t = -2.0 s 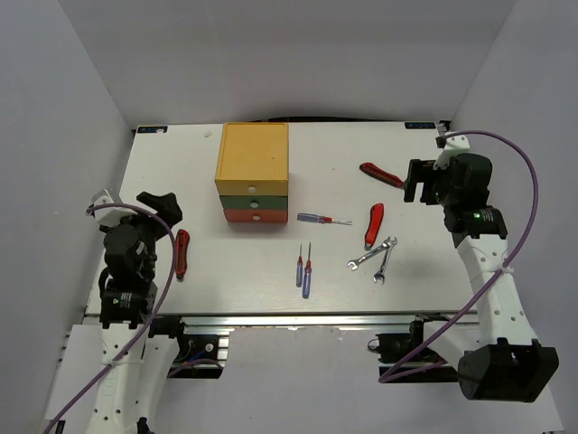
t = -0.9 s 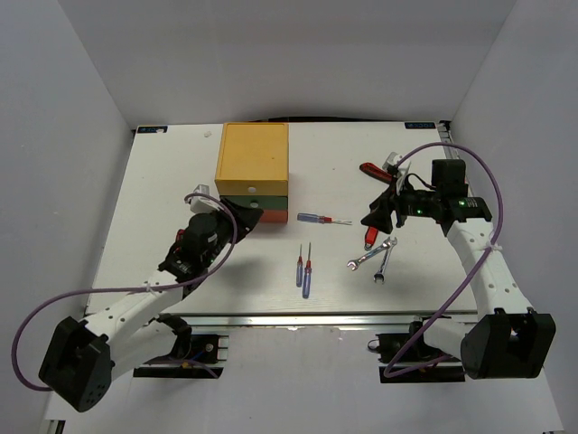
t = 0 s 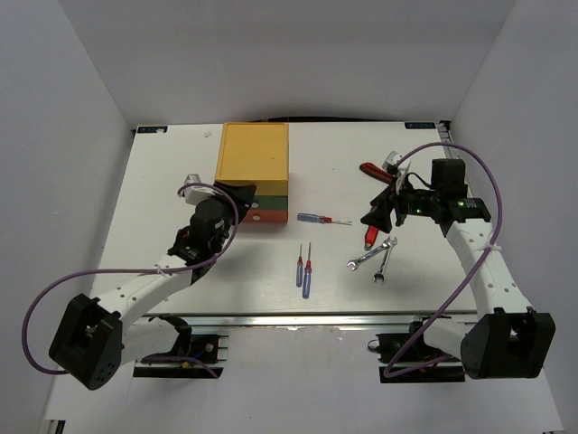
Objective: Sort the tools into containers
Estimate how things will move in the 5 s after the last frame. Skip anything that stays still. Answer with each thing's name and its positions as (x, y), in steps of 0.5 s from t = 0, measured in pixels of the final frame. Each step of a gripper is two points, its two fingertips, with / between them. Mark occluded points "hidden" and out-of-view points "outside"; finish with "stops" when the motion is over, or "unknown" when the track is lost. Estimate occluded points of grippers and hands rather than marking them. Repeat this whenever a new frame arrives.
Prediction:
yellow drawer: (252, 166) (253, 165) (253, 164) (253, 164) (251, 175) (249, 190) stops
large blue-handled screwdriver: (307, 272) (307, 272) (307, 272) (307, 272) (307, 272) (307, 272) (307, 272) (307, 272) (301, 260) (285, 231) (269, 203)
robot's left gripper: (246, 195)/(253, 185) (248, 189)/(252, 182) (248, 188)/(252, 182) (249, 187)/(251, 183) (246, 201)/(248, 198) (242, 220)/(248, 212) (230, 225)/(240, 215) (211, 240)/(215, 236) (210, 246)/(218, 239) (222, 249)/(232, 242) (234, 252)/(244, 247)
robot's right gripper: (361, 219)/(370, 203) (361, 219)/(371, 202) (361, 219)/(371, 202) (361, 219)/(371, 202) (361, 220)/(370, 204) (350, 244)/(353, 221) (330, 290)/(318, 274) (315, 287)/(303, 276) (314, 284)/(304, 277) (315, 282)/(310, 278) (280, 219)/(278, 212)

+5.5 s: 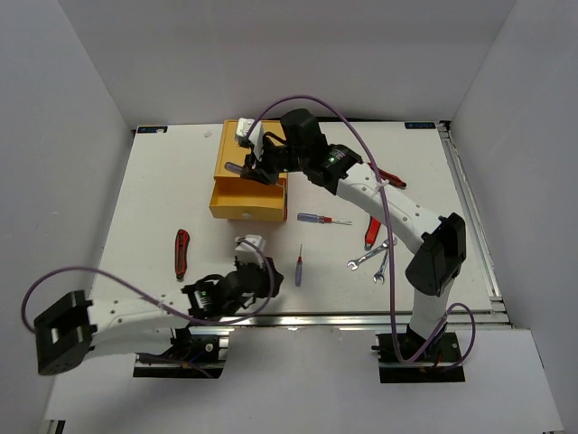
large blue-handled screwdriver: (253, 175) (251, 200) hidden hidden hidden hidden hidden hidden hidden hidden hidden
small blue-handled screwdriver: (299, 267) (299, 267) hidden hidden hidden (258, 166) (247, 175) hidden (238, 207) stops
robot's left gripper: (267, 272)/(282, 275) (278, 266)/(296, 271) (290, 265)/(308, 271) (293, 266)/(308, 272) (305, 268)/(305, 268) (274, 180)/(275, 180) (243, 179)/(244, 179) (243, 184)/(247, 189) (219, 161)/(241, 174) (158, 195)/(189, 182) (156, 220)/(176, 206)
robot's right gripper: (241, 175)/(242, 170) (242, 190)/(244, 177) (259, 169)/(262, 158) (323, 173)/(329, 164) (339, 179)/(345, 170) (349, 180)/(356, 171) (347, 188)/(354, 178) (342, 204)/(350, 185) (331, 218)/(335, 195) (314, 226)/(320, 205) (315, 220)/(316, 217)

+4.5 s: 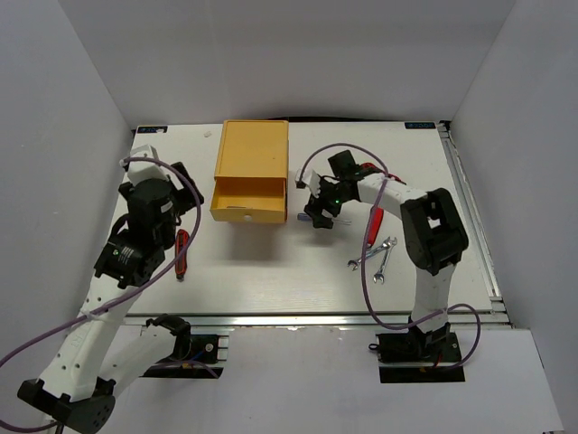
yellow drawer: (249, 191) (249, 191) (249, 191) (249, 191) (249, 191) (249, 191) (249, 191) (251, 176) (253, 164) stops
large blue-handled screwdriver: (322, 219) (325, 221) (321, 197) (307, 176) (268, 189) hidden hidden hidden hidden hidden hidden
robot's left gripper: (159, 191)/(191, 180) (156, 219)/(178, 205) (163, 237)/(169, 232) (170, 243)/(181, 232) (186, 250)/(192, 241) (186, 251)/(193, 240) (187, 245)/(194, 235) (189, 247)/(195, 238) (189, 244)/(196, 234) (193, 239)/(201, 226) (201, 225)/(201, 224)
robot's right gripper: (315, 226)/(321, 205) (314, 220)/(315, 216) (325, 198)/(326, 193) (278, 178)/(279, 172) (235, 188)/(235, 182) (232, 197)/(234, 175) (245, 231)/(245, 231) (248, 230)/(248, 230) (249, 214)/(249, 207) (250, 218)/(254, 191) (247, 221)/(247, 217)

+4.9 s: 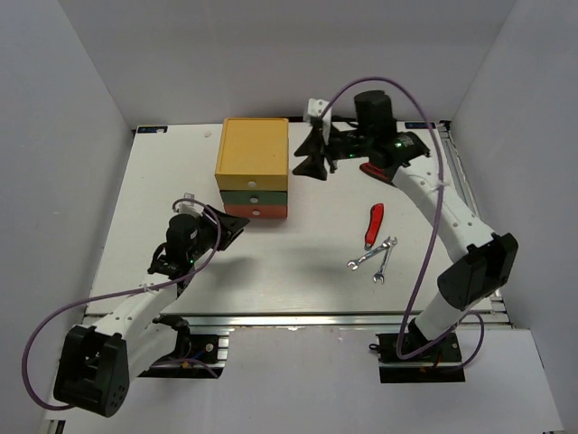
green drawer: (254, 177) (254, 177) (254, 177) (254, 177) (252, 185) (250, 196) (248, 206) stops
silver wrench: (369, 254) (369, 254) (369, 254) (369, 254) (369, 254) (369, 254) (369, 254) (369, 254) (369, 254) (369, 253) (359, 247)
robot's left gripper: (241, 227)/(247, 219) (243, 214)/(249, 205) (250, 208)/(255, 199) (252, 201)/(255, 194) (252, 203)/(254, 199) (243, 223)/(244, 220) (240, 236)/(247, 226) (225, 232)/(236, 221) (206, 244)/(221, 232) (200, 243)/(216, 231) (200, 243)/(216, 230)
robot's right gripper: (290, 173)/(293, 156) (324, 176)/(328, 159) (331, 177)/(335, 161) (333, 178)/(337, 163) (335, 181)/(339, 166) (336, 193)/(340, 179) (344, 225)/(344, 197) (371, 273)/(359, 249) (367, 264)/(360, 250) (364, 260)/(363, 257) (349, 250)/(348, 247)

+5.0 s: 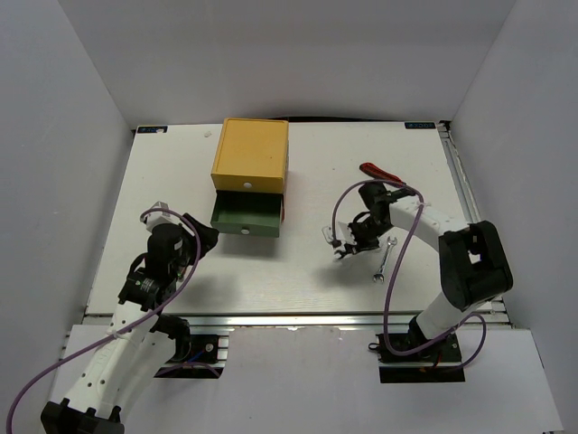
silver wrench: (358, 247) (300, 207) (247, 201) (247, 220) (247, 225) stops
silver wrench: (385, 260) (385, 260) (385, 260) (385, 260) (385, 260) (385, 260) (385, 260) (385, 260) (385, 260) (387, 259) (383, 238)
robot's left gripper: (200, 243)/(216, 230) (197, 241)/(213, 229) (188, 239)/(203, 226) (188, 240)/(203, 227) (191, 237)/(206, 224) stops
robot's right gripper: (352, 252)/(351, 250) (288, 209)/(288, 206) (236, 198)/(237, 195) (246, 212)/(250, 184) (351, 223)/(362, 214) (377, 255)/(395, 255) (378, 255)/(393, 257) (385, 257)/(394, 259) (384, 257)/(392, 258) (387, 257)/(390, 257) (381, 229)/(384, 230)

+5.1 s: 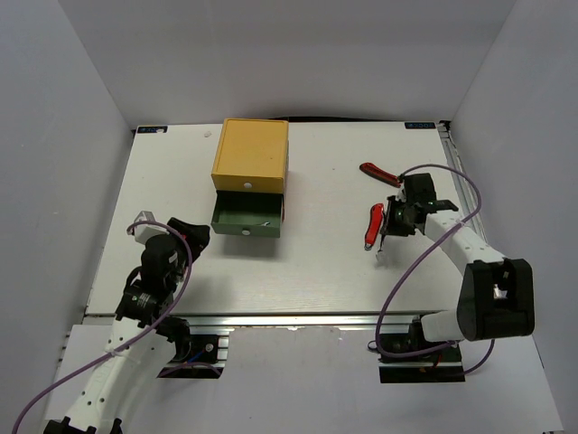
green drawer: (247, 209) (247, 209) (247, 209) (247, 209) (247, 209) (247, 209) (249, 197) (251, 185) (251, 178) stops
silver wrench: (383, 235) (324, 200) (271, 199) (250, 212) (248, 217) (247, 217) hidden hidden hidden hidden hidden
robot's left gripper: (193, 240)/(207, 226) (194, 238)/(207, 224) (197, 240)/(208, 228) (218, 243)/(218, 242) (228, 243)/(228, 243) (203, 243)/(203, 243) (194, 253)/(194, 253) (193, 254)/(201, 244) (215, 242)/(221, 236) (241, 238)/(247, 229) (254, 225)/(258, 216)
robot's right gripper: (382, 232)/(385, 232) (320, 197)/(322, 195) (246, 202)/(247, 199) (248, 216)/(248, 202) (243, 216)/(243, 216) (246, 265)/(246, 265) (243, 237)/(243, 230) (252, 228)/(253, 204) (253, 229)/(251, 204) (299, 204)/(299, 176) (320, 200)/(323, 176)

